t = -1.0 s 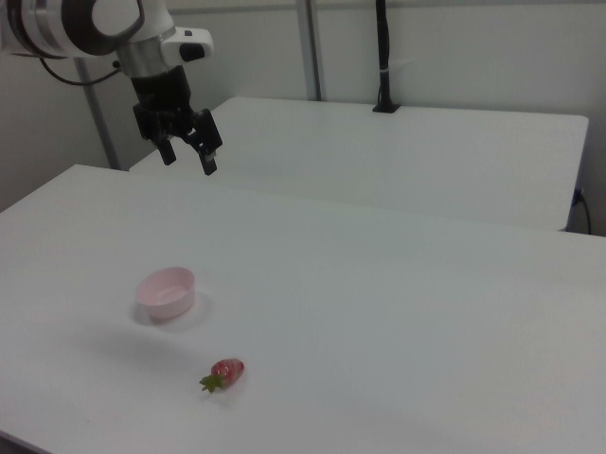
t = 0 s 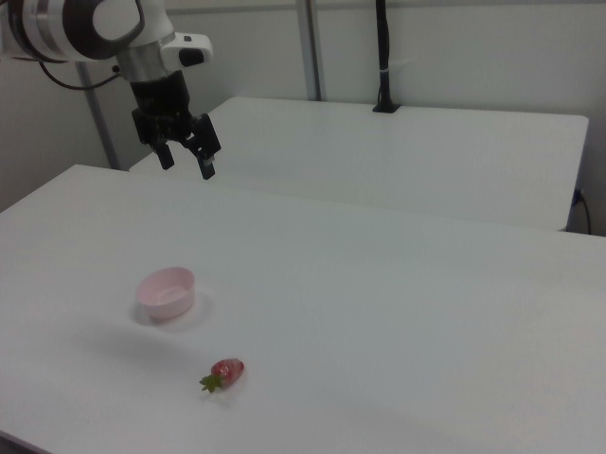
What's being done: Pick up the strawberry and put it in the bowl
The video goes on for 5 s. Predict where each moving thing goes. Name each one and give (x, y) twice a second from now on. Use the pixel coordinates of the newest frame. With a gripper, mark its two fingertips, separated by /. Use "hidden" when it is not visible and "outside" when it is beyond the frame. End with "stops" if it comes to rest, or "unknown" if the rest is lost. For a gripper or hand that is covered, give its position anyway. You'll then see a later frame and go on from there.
red strawberry: (223, 374) (223, 374) (223, 374) (223, 374) (223, 374) (222, 374) (217, 364) (201, 325) (189, 309) (180, 302) (170, 296)
gripper: (209, 176)/(172, 168) (208, 182)/(170, 174) (227, 230)/(182, 224) (244, 323)/(204, 310) (245, 367)/(210, 350) (244, 380)/(217, 367) (239, 378)/(224, 370) (224, 345)/(209, 338) (187, 286)/(173, 279) (184, 294)/(172, 286) (186, 294)/(173, 284)

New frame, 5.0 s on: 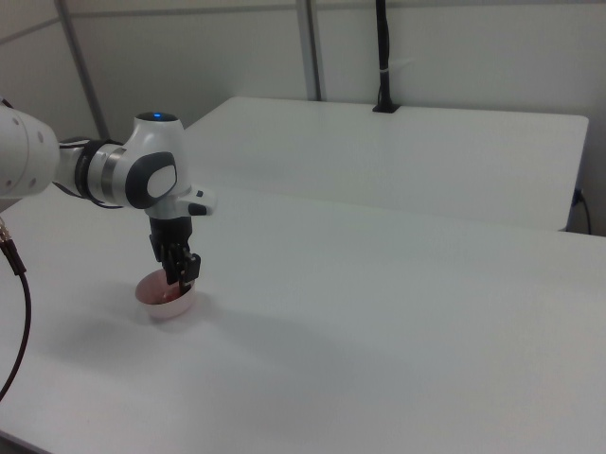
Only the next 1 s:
gripper: (186, 294)/(174, 284) (188, 260)/(164, 243) (163, 203)/(138, 186)

